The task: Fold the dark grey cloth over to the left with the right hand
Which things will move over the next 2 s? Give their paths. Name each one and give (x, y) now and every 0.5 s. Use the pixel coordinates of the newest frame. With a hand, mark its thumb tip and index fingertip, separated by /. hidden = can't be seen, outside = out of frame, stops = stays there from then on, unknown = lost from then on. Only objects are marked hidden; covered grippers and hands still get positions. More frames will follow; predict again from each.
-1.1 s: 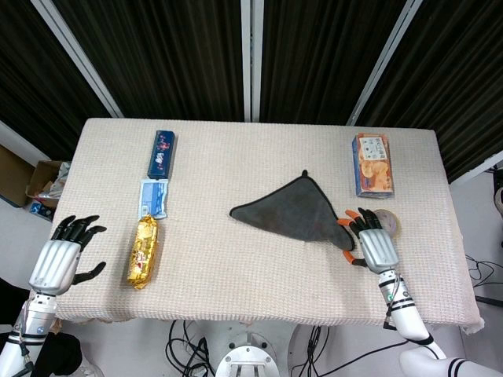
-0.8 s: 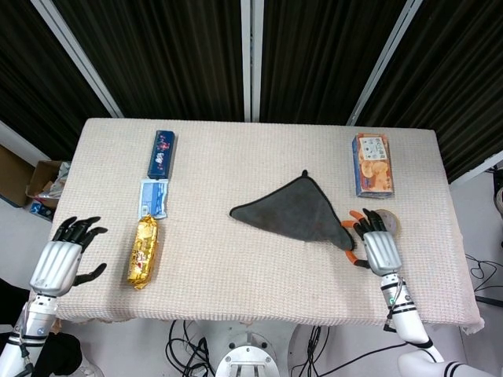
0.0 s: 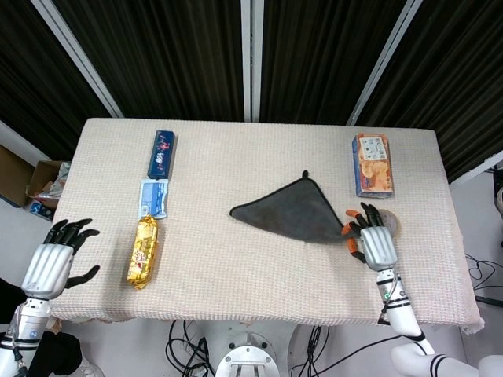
dark grey cloth: (294, 213) (296, 213) (284, 212) (281, 209) (281, 209)
left robot hand: (98, 267)/(99, 232) (97, 266)/(97, 232) (93, 267)/(93, 232) (90, 269)/(89, 234) (86, 268)/(85, 233)
right robot hand: (350, 240)/(343, 232) (348, 221)/(342, 214) (267, 203)/(263, 196) (244, 210)/(240, 204) (257, 216)/(228, 179)

